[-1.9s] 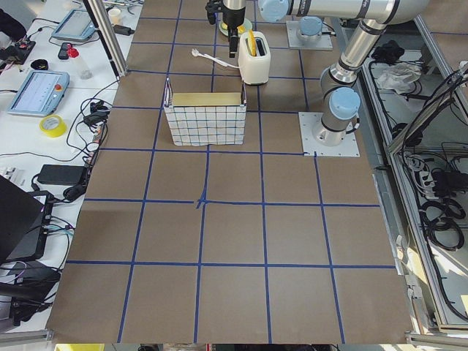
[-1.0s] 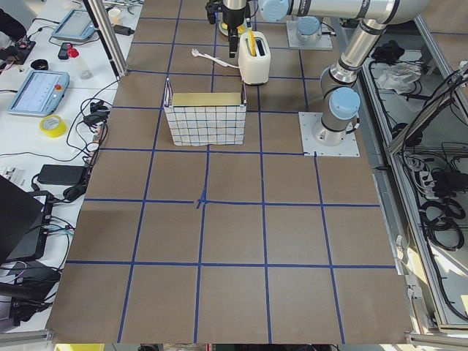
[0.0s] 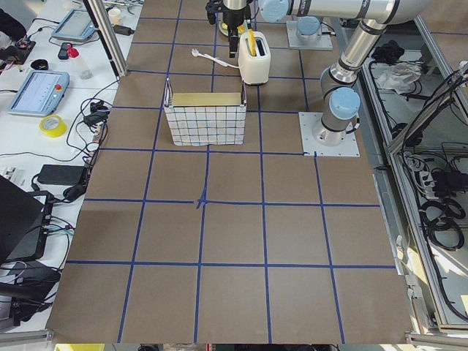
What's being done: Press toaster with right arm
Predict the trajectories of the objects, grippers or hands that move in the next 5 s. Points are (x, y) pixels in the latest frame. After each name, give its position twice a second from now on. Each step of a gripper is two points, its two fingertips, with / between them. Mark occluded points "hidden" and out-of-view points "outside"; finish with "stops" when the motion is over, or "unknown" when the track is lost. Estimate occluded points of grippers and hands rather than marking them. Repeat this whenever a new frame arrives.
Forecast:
right gripper: (249, 30)/(250, 29) (249, 33)/(250, 32) (249, 36)/(250, 36) (249, 39)/(250, 38) (249, 42)/(250, 41) (249, 44)/(250, 43) (249, 43)/(250, 42) (249, 42)/(250, 42) (249, 42)/(250, 41) outside outside

